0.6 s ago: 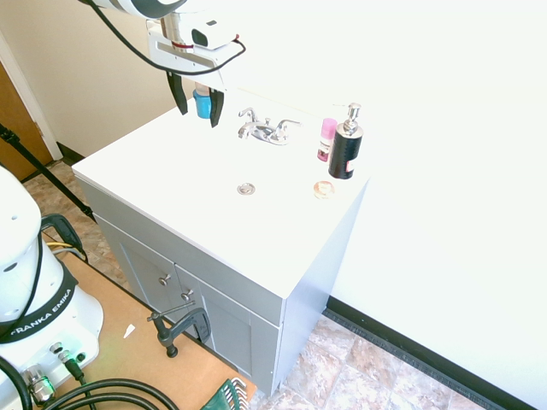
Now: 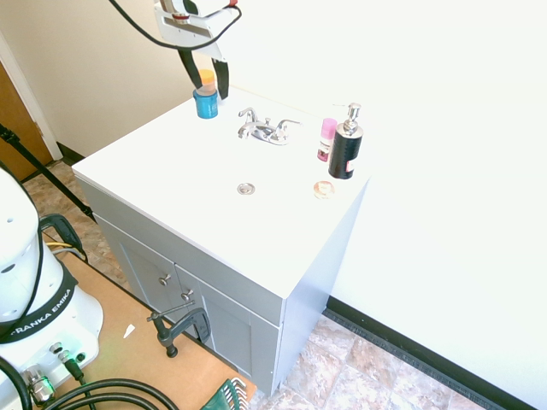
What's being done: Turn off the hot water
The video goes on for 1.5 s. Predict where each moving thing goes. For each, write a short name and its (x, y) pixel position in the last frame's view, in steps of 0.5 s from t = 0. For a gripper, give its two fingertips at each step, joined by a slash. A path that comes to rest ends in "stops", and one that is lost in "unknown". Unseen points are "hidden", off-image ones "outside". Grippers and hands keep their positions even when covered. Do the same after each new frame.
robot gripper with black fingers: (200, 88)/(224, 99) (234, 93)/(254, 101) (252, 111)/(270, 117) (248, 114)/(265, 120)

